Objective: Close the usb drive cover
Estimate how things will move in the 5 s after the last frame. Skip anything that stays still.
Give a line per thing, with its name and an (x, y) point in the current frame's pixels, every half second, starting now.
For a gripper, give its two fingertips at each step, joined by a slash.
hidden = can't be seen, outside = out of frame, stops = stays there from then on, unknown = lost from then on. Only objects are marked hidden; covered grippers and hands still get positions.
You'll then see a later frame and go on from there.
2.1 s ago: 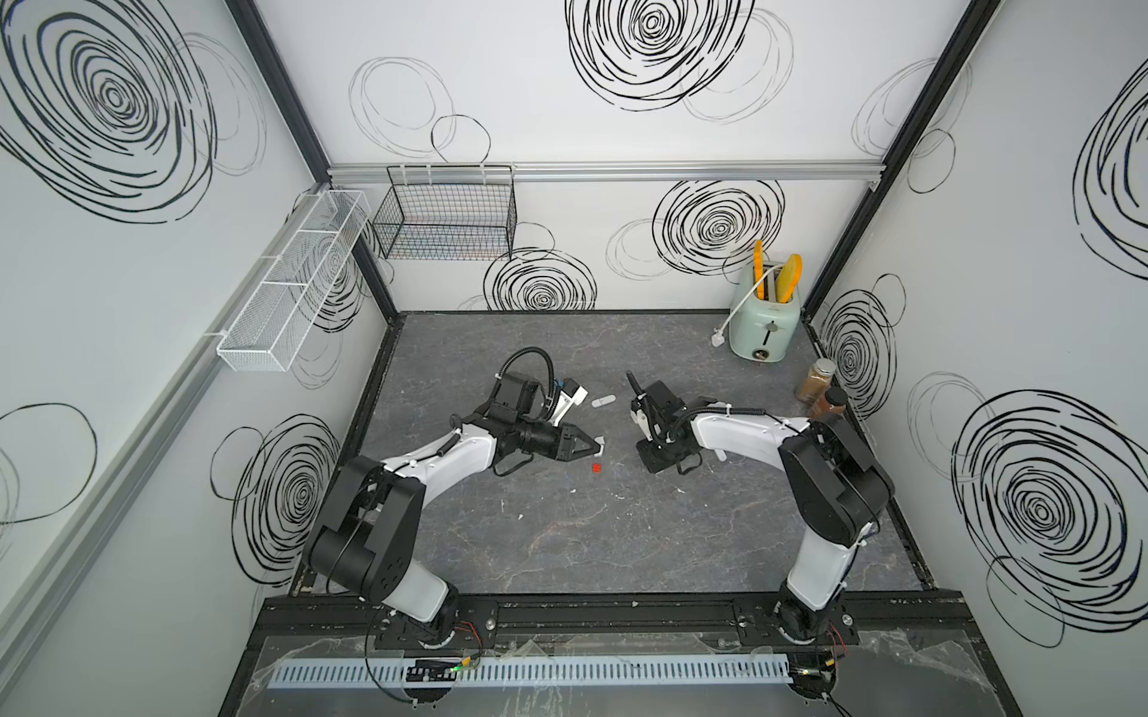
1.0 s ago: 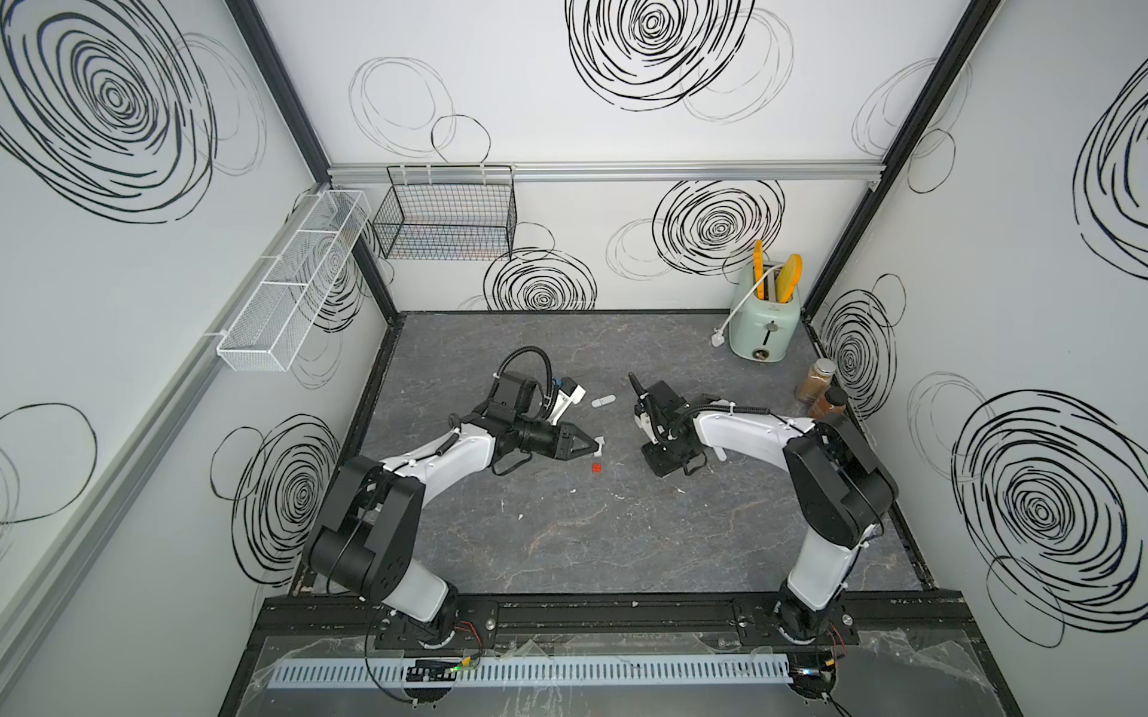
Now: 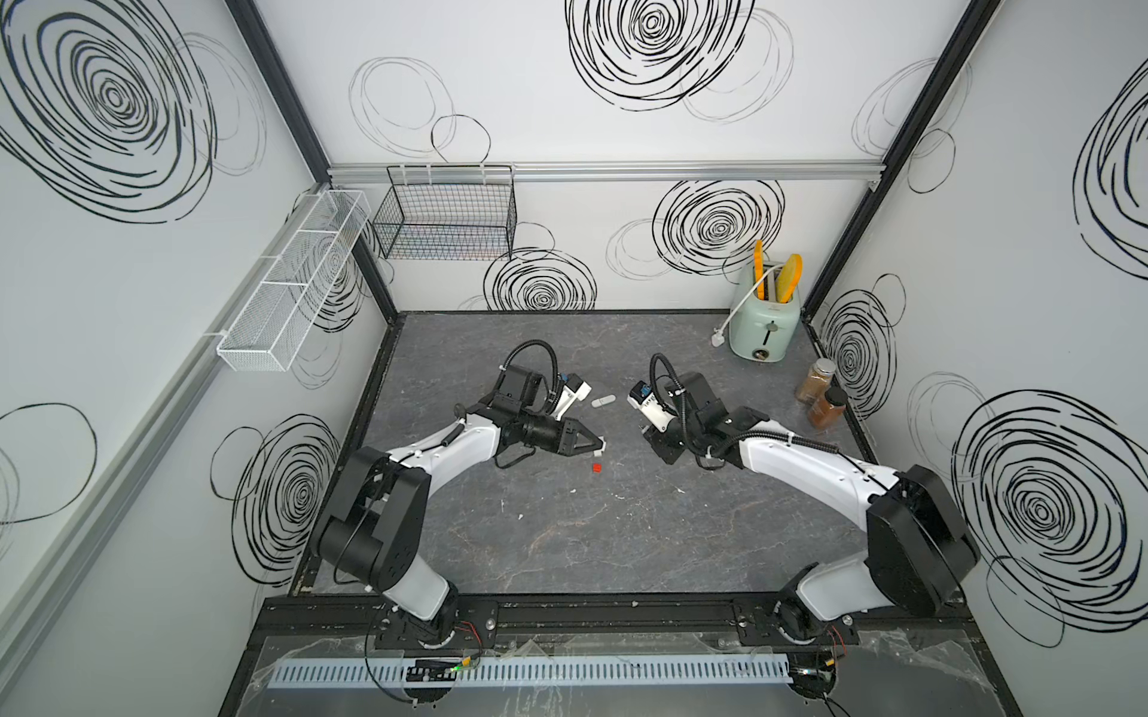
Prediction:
right gripper: (655, 448)/(651, 441) (639, 457)/(640, 450) (628, 464)/(630, 457) (621, 466)/(622, 459) (621, 470)/(622, 462) (618, 472)/(620, 465) (613, 470)/(615, 462) (617, 466)/(618, 459) (617, 465)/(619, 458) (621, 461)/(623, 448) (629, 465)/(636, 423)

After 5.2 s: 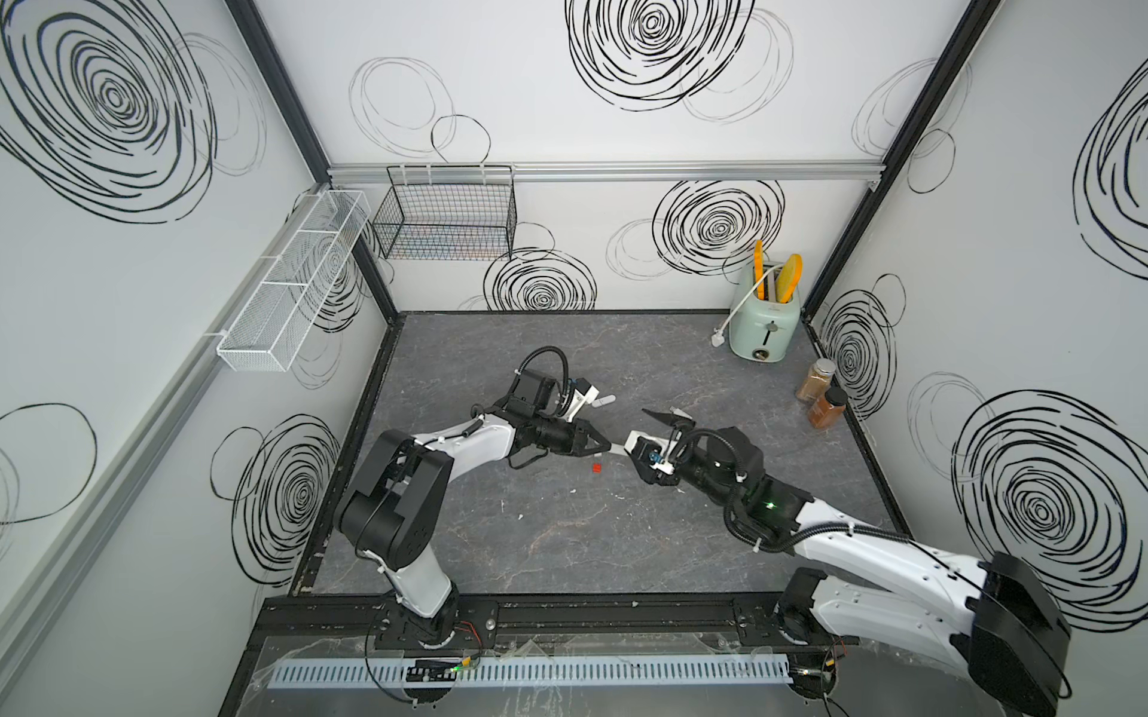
white usb cap: (612, 448) (594, 416) (595, 411) (600, 416) (604, 422) stops
white usb drive: (621, 450) (604, 416) (604, 411) (609, 416) stops
left gripper: (612, 450)/(612, 443) (594, 418)/(594, 412) (595, 412)/(595, 407) (600, 418)/(600, 413) (604, 423)/(605, 418) (597, 428)/(606, 417) (595, 417)/(604, 408) (580, 412)/(590, 395) (547, 424)/(558, 399) (524, 436)/(536, 405) (522, 442)/(535, 411)
right gripper: (633, 466)/(642, 410) (670, 442)/(706, 402) (684, 444)/(727, 408) (689, 446)/(732, 413) (692, 448)/(737, 418) (692, 448)/(737, 418) (694, 447)/(740, 416) (689, 442)/(733, 414) (667, 445)/(683, 415) (640, 461)/(627, 432) (622, 458)/(610, 432)

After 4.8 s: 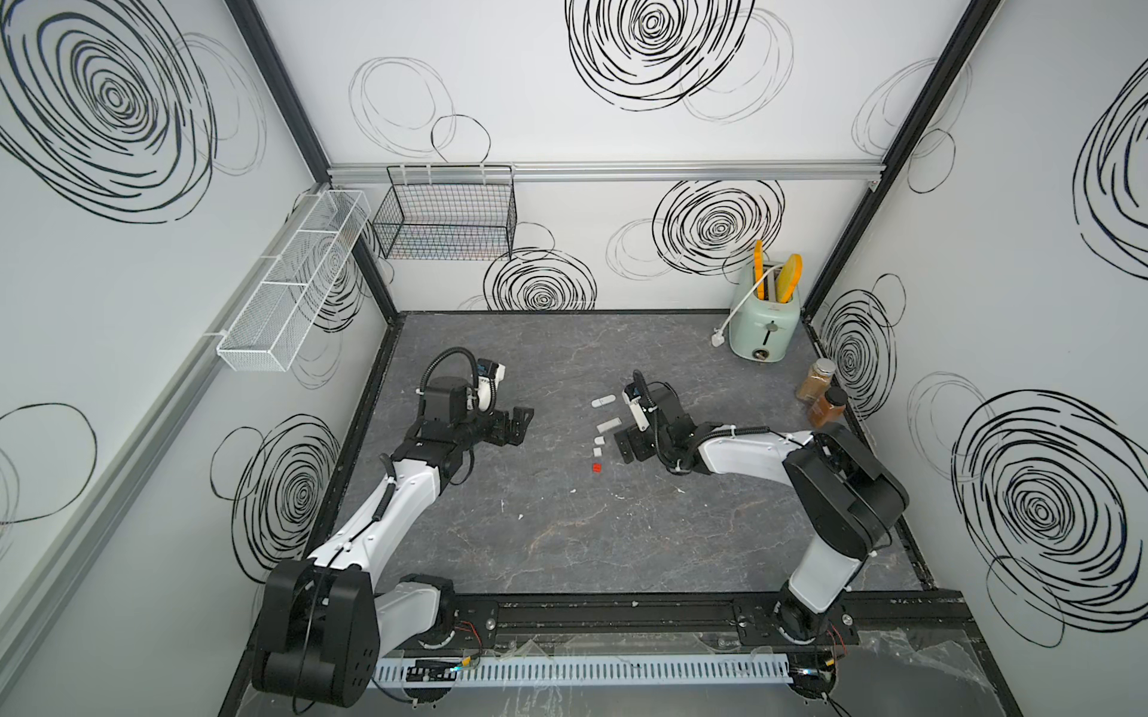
right gripper: (626, 461)/(613, 434) (615, 454)/(605, 428) (612, 450)/(603, 425) (613, 450)/(604, 425) (615, 446)/(600, 425) (622, 452)/(601, 441) (625, 449)/(603, 443) (624, 447)/(603, 443) (615, 449)/(600, 444) (604, 448)/(597, 439) (602, 448)/(597, 439)

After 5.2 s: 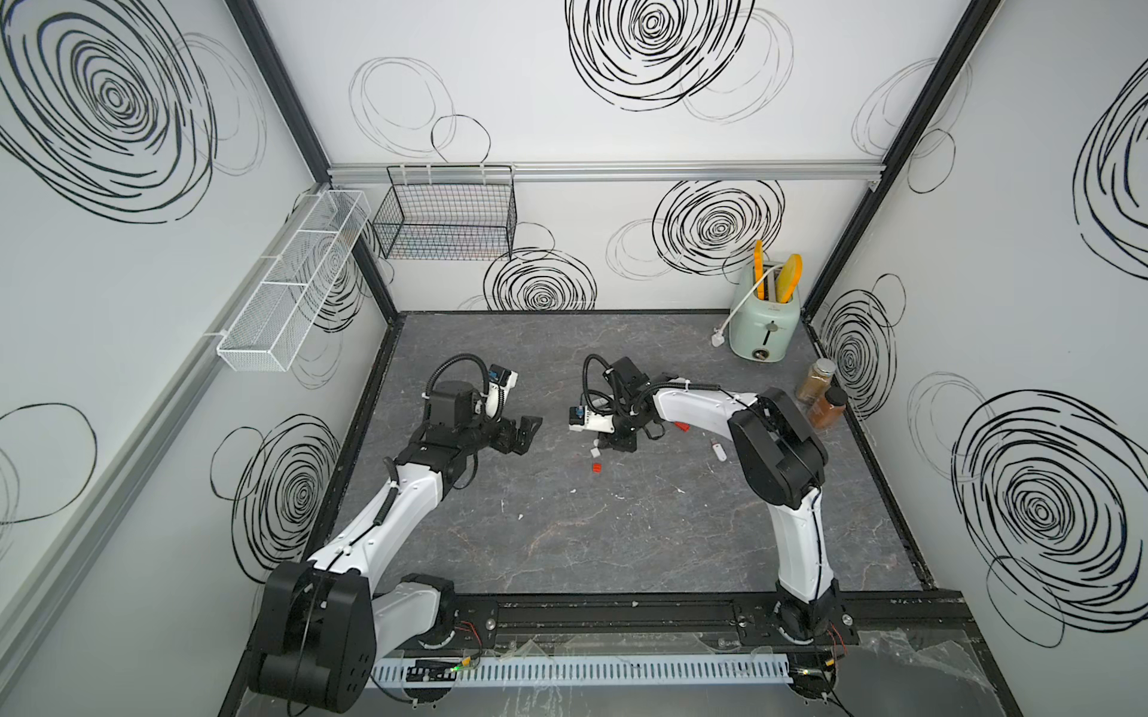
left gripper: (527, 450)/(543, 418) (542, 461)/(566, 432) (562, 452)/(583, 432) (579, 445)/(591, 433) (585, 449)/(594, 438) stops
right gripper: (601, 448)/(597, 439) (617, 442)/(613, 434) (628, 449)/(626, 440) (611, 454)/(612, 446) (599, 451)/(601, 444) (596, 448)/(598, 441) (596, 448)/(597, 441) (607, 448)/(620, 432) (648, 446)/(655, 424) (695, 446)/(688, 419) (712, 451)/(709, 426)

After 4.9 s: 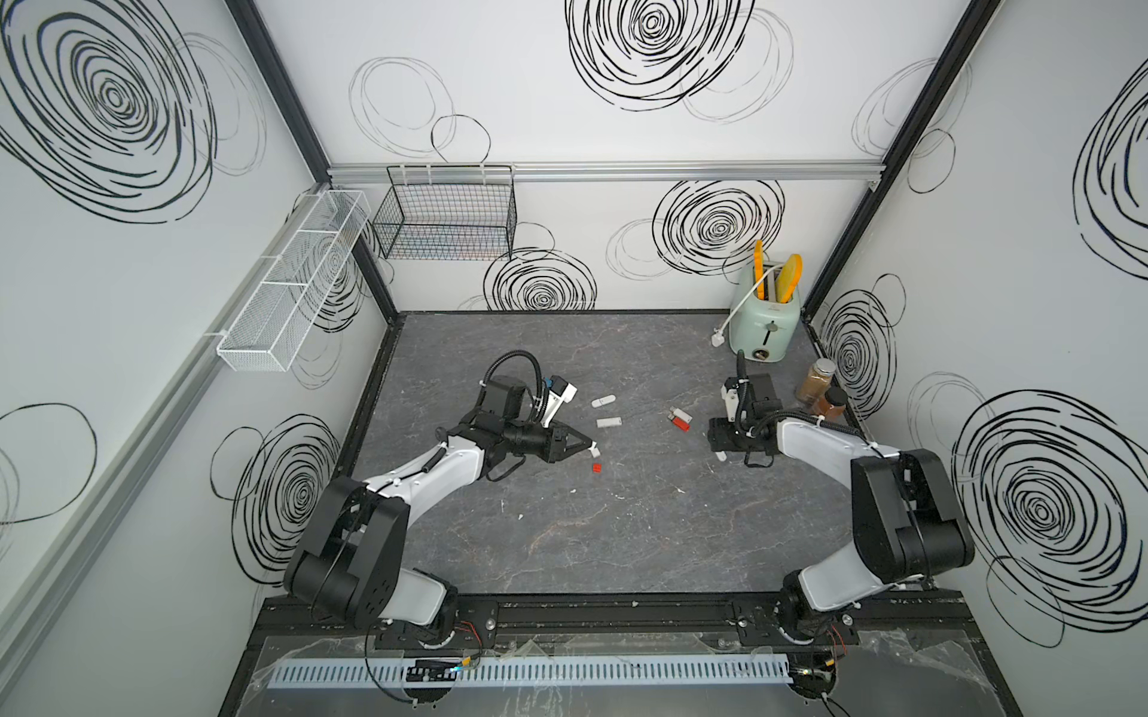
right gripper: (712, 450)/(709, 425) (712, 454)/(709, 432) (710, 456)/(709, 445) (710, 457)/(710, 448) (700, 459)/(698, 450) (655, 459)/(653, 450) (615, 466)/(617, 459) stops

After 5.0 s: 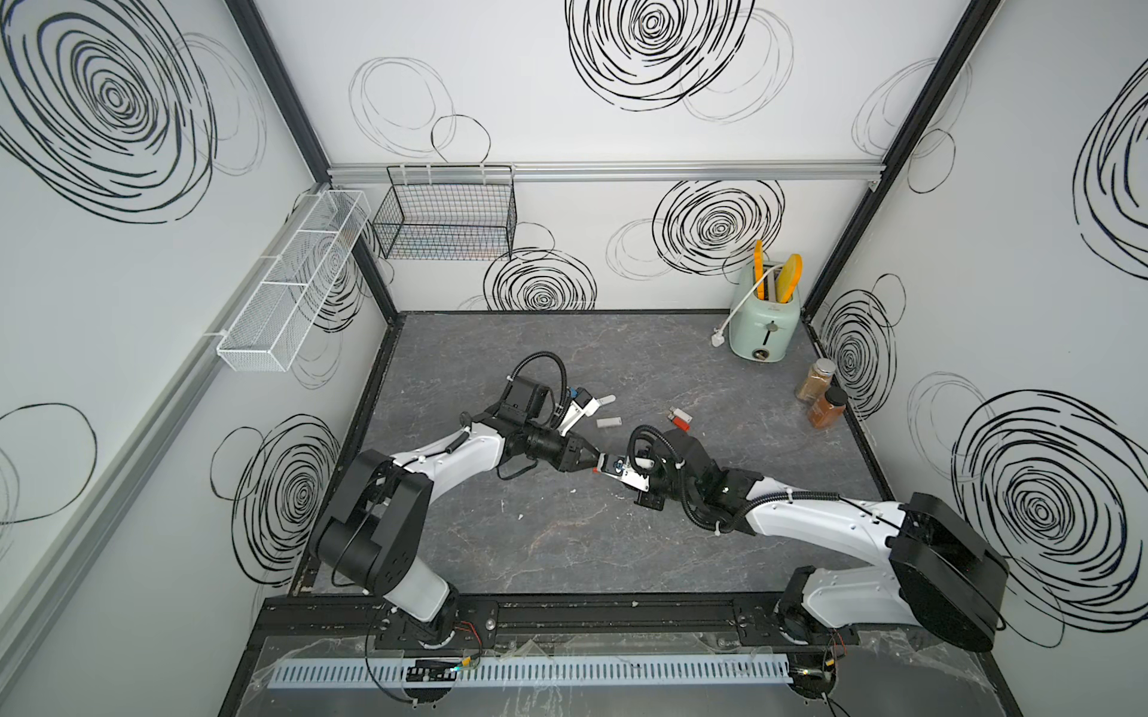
white usb cap: (601, 459) (601, 459) (602, 457) (601, 457) (605, 454) (605, 451) (605, 450) (605, 450) (603, 439) (601, 421) (607, 431)
left gripper: (599, 462)/(601, 455) (599, 462)/(601, 455) (601, 461)/(602, 454) (599, 461)/(601, 454) (604, 458)/(605, 450) (603, 454)/(605, 447) (603, 454)/(605, 446) (603, 454)/(605, 446) (601, 442)/(603, 436) (597, 423)/(601, 418) (604, 433)/(607, 427)
right gripper: (612, 468)/(613, 461) (612, 468)/(614, 460) (613, 466)/(615, 459) (610, 466)/(612, 459) (614, 461)/(616, 454) (612, 458)/(616, 451) (608, 458)/(620, 445) (603, 459)/(627, 438) (639, 444)/(669, 421) (701, 419)/(734, 398) (708, 427)/(741, 408)

